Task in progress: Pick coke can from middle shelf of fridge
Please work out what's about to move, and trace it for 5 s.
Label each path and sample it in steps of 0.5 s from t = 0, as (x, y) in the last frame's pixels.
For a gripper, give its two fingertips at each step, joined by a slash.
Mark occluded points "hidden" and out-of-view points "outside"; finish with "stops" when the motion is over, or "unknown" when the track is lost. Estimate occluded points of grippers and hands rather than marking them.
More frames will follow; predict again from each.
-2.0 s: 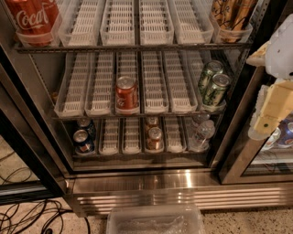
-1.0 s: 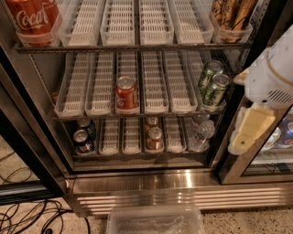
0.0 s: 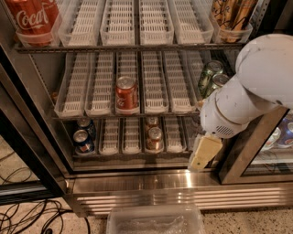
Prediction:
robot gripper with yellow fingers: (192, 170)/(197, 105) (176, 172)/(188, 108) (161, 175)/(180, 111) (146, 165)/(175, 108) (133, 156)/(170, 104) (124, 155)/(166, 103) (119, 154)/(163, 104) (112, 151)/(161, 105) (103, 145)/(156, 104) (104, 138)/(153, 102) (105, 132)/(151, 99)

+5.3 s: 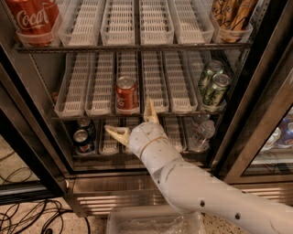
robot gripper with yellow fingers: (106, 128)/(150, 98) (108, 120)/(148, 95) (111, 113)/(147, 93) (111, 112)/(145, 94) (108, 110)/(143, 93) (106, 107)/(140, 90) (108, 104)/(143, 89) (112, 100)/(147, 88) (113, 98)/(147, 87) (113, 96)/(144, 86) (113, 94)/(141, 85)

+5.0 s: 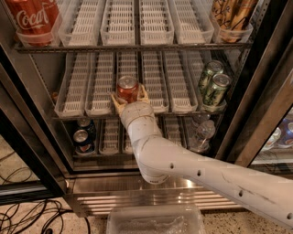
red coke can: (128, 93) (127, 93) (127, 94) (127, 90) (127, 86) (128, 85) (132, 89) (135, 93) (139, 96) (136, 99) (128, 110)
robot gripper with yellow fingers: (113, 94)/(141, 85) (113, 94)/(140, 85) (113, 94)/(139, 86) (112, 91)/(139, 82) (111, 88)/(139, 79) (112, 87)/(141, 78) (117, 92)/(144, 80) (120, 99)/(147, 83) (122, 102)/(150, 85) (119, 106)/(147, 88) (112, 117)/(139, 98)

